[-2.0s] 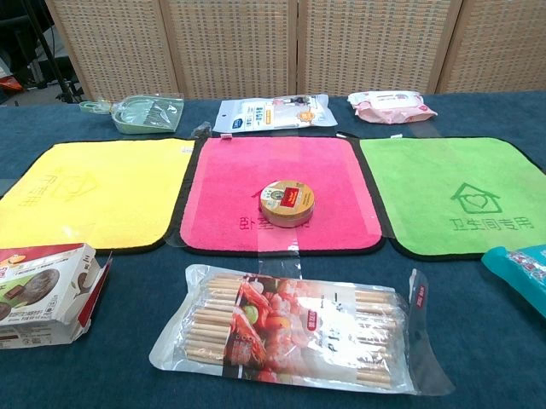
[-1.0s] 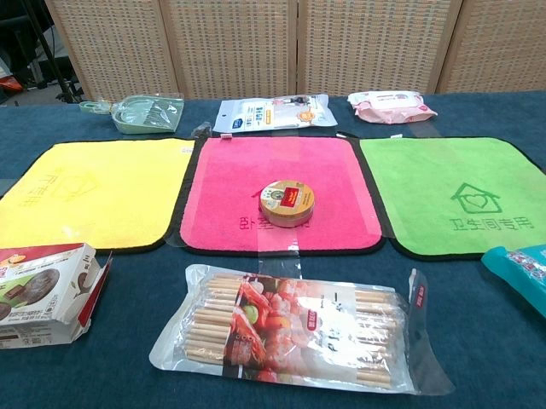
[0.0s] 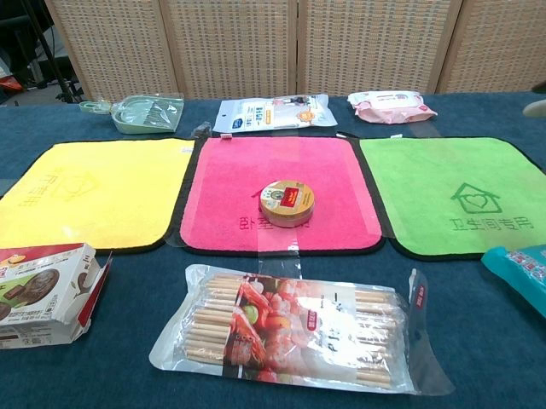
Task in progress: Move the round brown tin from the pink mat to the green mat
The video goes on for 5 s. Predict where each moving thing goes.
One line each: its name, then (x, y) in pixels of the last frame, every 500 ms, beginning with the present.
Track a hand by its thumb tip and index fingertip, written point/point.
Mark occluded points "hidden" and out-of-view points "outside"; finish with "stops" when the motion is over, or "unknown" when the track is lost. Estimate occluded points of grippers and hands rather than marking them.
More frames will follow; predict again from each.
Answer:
robot hand: (544, 153)/(525, 112) (443, 161)/(367, 133) (382, 170)/(313, 150) (356, 177)/(290, 156) (324, 192)/(258, 171) (302, 206)/(239, 185) (286, 219)/(226, 196) (293, 223)/(236, 200) (305, 222)/(249, 199) (297, 224)/(241, 200) (287, 228)/(239, 207)

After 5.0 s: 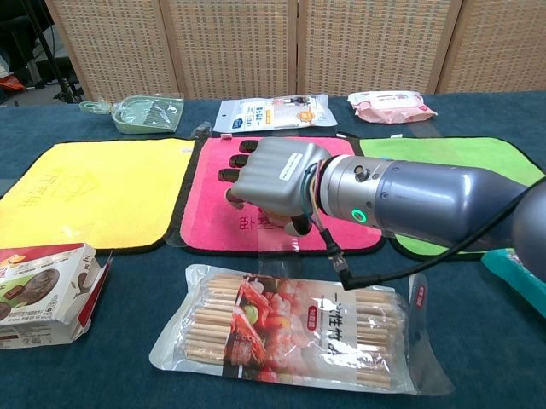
round brown tin: (287, 204) (285, 201) (288, 195) (299, 190) (316, 188) (338, 184) (360, 179) (386, 174) (412, 172) (431, 171) (443, 171)
robot hand: (287, 228)/(239, 207) (281, 223)/(236, 202) (288, 218)/(246, 197) (309, 208)/(267, 186) (328, 205)/(288, 182) (348, 201)/(310, 177) (369, 193)/(333, 170) (396, 187)/(361, 162) (422, 183)/(387, 158) (438, 176)/(401, 152) (443, 162)/(397, 139)

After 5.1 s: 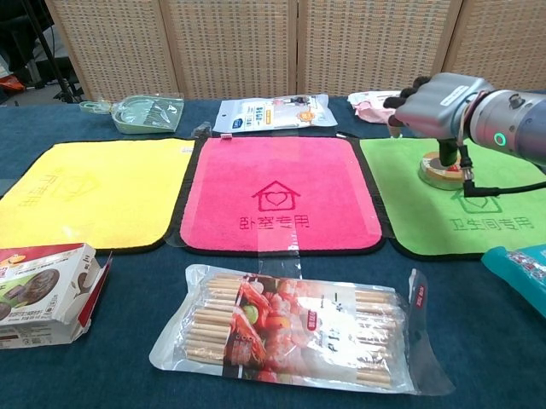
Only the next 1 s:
robot hand: (444, 159)/(396, 136) (404, 130)/(364, 87) (544, 141)/(524, 105)

